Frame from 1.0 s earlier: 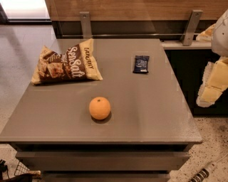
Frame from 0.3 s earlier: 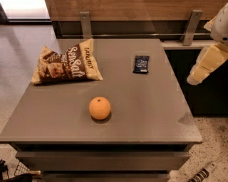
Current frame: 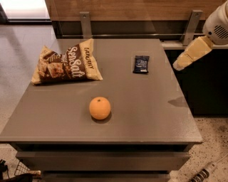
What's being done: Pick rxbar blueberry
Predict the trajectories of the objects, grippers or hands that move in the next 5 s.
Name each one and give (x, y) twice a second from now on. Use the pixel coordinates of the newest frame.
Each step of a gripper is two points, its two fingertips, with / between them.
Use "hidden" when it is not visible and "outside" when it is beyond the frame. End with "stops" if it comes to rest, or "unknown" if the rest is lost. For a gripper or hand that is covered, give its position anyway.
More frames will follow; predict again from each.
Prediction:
robot gripper with yellow fingers: (176, 67)/(209, 26) (161, 55)/(201, 33) (147, 49)/(191, 37) (146, 48)/(190, 38) (140, 52)/(184, 44) (124, 61)/(169, 55) (115, 65)/(158, 59) (116, 65)/(157, 60) (118, 65)/(157, 61) (123, 65)/(154, 62) (129, 65)/(151, 63)

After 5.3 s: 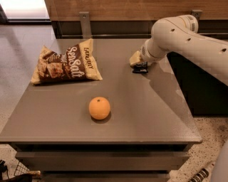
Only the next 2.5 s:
dark blue rxbar blueberry bar: (141, 64) (144, 60) (147, 57) (151, 50) (154, 35) (155, 24)
robot gripper with yellow fingers: (132, 65)/(149, 63) (136, 61)/(150, 60) (139, 58)/(151, 56) (143, 50)/(153, 48) (146, 34)/(156, 32) (147, 24)/(157, 22)

